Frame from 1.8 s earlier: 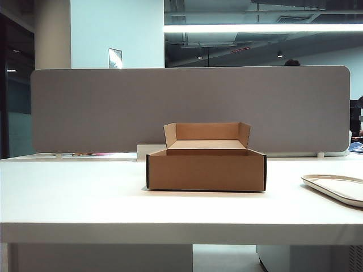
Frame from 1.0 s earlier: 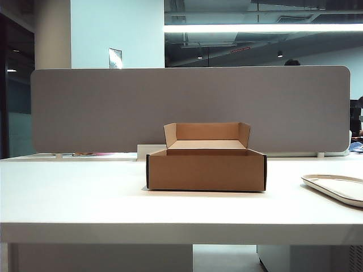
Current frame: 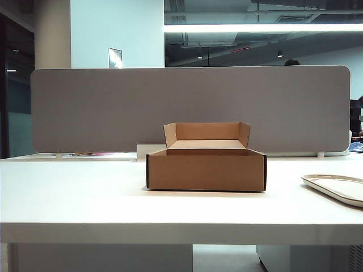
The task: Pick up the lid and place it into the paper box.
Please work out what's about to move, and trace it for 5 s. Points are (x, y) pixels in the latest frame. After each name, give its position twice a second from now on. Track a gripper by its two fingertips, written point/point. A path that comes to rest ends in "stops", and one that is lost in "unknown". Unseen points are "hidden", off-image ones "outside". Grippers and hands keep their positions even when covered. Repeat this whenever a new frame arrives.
cream rectangular lid: (351, 190) (351, 190) (351, 190) (351, 190) (351, 190) (351, 190) (351, 190) (351, 190) (352, 189) (341, 188) (293, 124)
robot's right gripper: outside outside outside outside outside outside outside outside outside outside (351, 117)/(353, 119)

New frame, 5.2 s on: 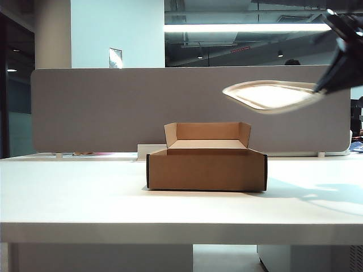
cream rectangular lid: (273, 96) (235, 98) (220, 123) (203, 158) (204, 162) stops
robot's right gripper: (318, 96)/(320, 97) (272, 97)/(274, 98) (248, 129)/(250, 129) (241, 132)/(249, 136) (238, 105)/(247, 111) (257, 56)/(258, 56) (292, 52)/(292, 52) (353, 48)/(354, 48) outside outside outside

